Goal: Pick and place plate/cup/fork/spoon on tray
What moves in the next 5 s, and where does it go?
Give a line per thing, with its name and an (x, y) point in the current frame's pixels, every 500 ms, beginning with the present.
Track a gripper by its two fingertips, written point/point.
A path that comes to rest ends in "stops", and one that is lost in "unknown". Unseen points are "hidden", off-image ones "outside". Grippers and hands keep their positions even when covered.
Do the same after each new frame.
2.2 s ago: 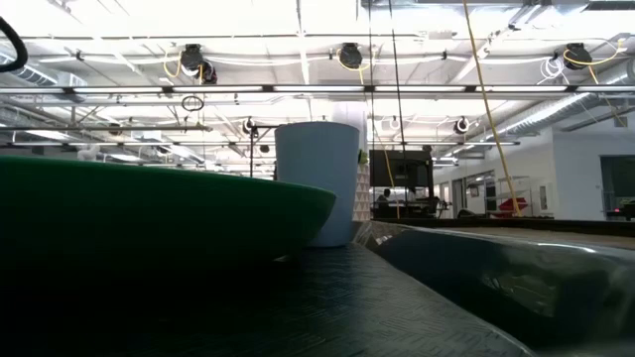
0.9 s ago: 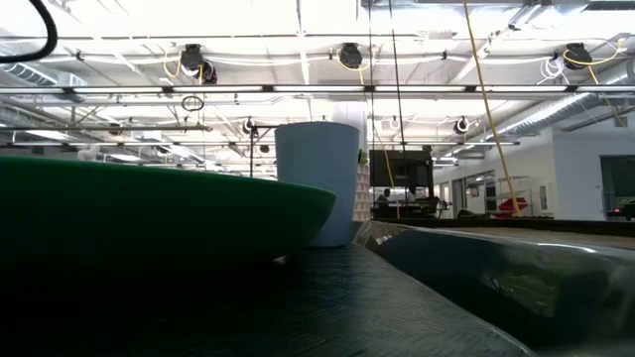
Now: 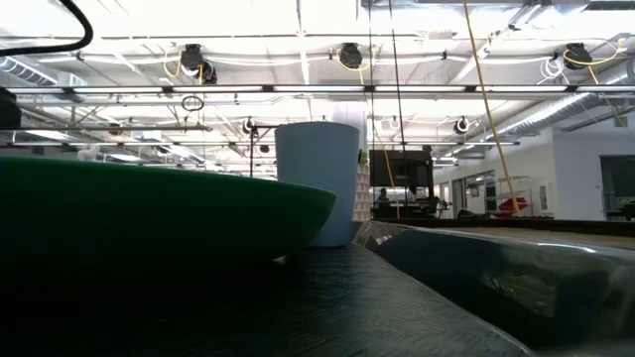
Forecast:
robot's left gripper: outside outside outside outside outside outside outside (209, 10)/(211, 10) outside outside (217, 16)/(215, 15)
robot's right gripper: outside outside outside outside outside outside outside outside outside outside (549, 32)/(549, 32)

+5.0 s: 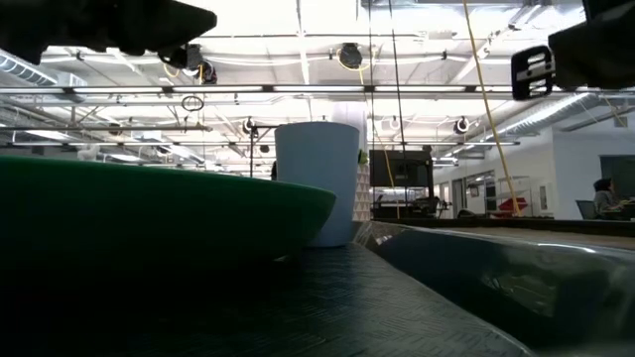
robot's left gripper: (215, 17)/(214, 16) (205, 32)/(204, 31) (205, 32)/(204, 31) (206, 35)/(206, 34) (213, 47)/(213, 47) (200, 63)/(199, 62) (187, 105)/(187, 105) (176, 98)/(175, 98) (167, 71)/(166, 71) (164, 123)/(164, 123) (159, 99)/(158, 99)
robot's right gripper: (548, 36)/(548, 36) (522, 62)/(522, 62) (512, 65)/(512, 65) (508, 70)/(508, 70) (508, 87)/(508, 87) (505, 77)/(505, 77) stops

